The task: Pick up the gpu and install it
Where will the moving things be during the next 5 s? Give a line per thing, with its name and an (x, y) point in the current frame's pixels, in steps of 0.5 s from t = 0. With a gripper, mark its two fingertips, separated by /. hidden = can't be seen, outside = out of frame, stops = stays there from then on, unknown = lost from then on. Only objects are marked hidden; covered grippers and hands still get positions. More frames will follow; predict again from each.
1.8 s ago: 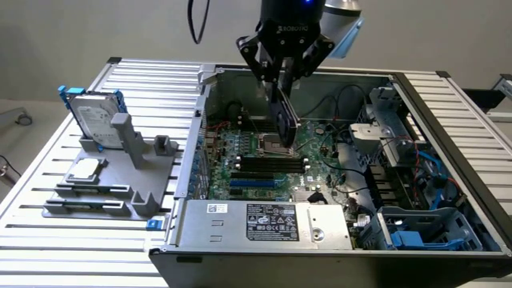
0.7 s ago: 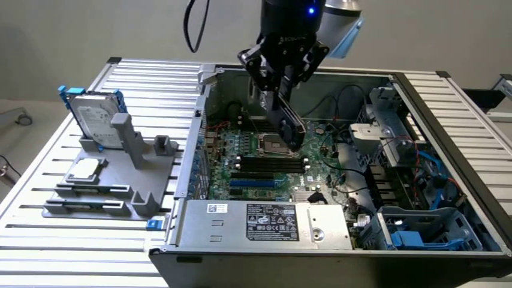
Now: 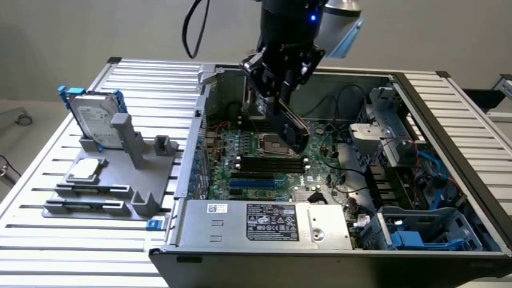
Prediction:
black graphics card: (281, 121) (280, 122) (280, 123) (279, 124) (278, 126) (277, 127) (276, 128) (275, 130) (274, 132) stops
gripper: (280, 107)/(272, 111) (280, 110)/(272, 114) (279, 112)/(272, 116) (279, 114)/(273, 119) (278, 116)/(273, 121) (278, 118)/(273, 124) (277, 120)/(274, 126) (277, 122)/(274, 128) (276, 124)/(275, 130) (276, 126)/(275, 132) (275, 129)/(275, 135)

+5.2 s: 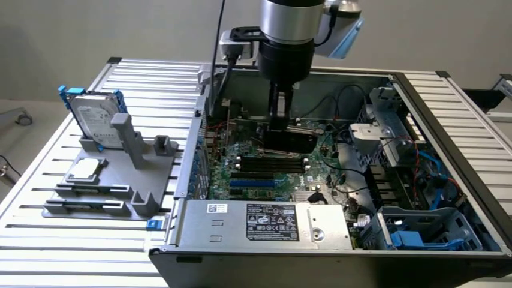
black graphics card: (272, 136) (271, 140) (270, 145) (270, 148) (269, 150) (268, 152) (264, 154) (261, 156) (259, 157) (257, 158) (255, 159)
gripper: (275, 130)/(275, 137) (273, 134)/(273, 141) (272, 138)/(272, 145) (271, 141)/(272, 148) (271, 143)/(272, 150) (269, 145)/(270, 152) (265, 147)/(266, 154) (261, 149)/(262, 156) (257, 150)/(258, 158) stops

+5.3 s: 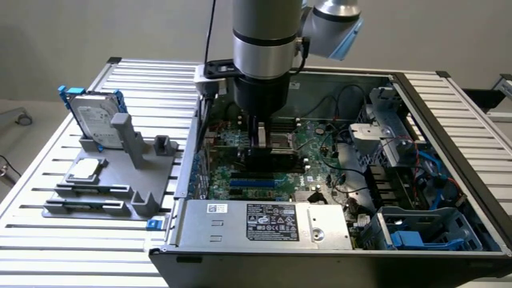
black graphics card: (254, 159) (253, 160) (253, 161) (252, 162) (252, 163) (252, 165) (252, 166) stops
gripper: (256, 152)/(257, 159) (254, 153)/(255, 160) (254, 154)/(255, 161) (254, 155)/(254, 162) (254, 155)/(254, 163) (254, 157)/(254, 164) (254, 159)/(254, 166) (254, 161)/(254, 168) stops

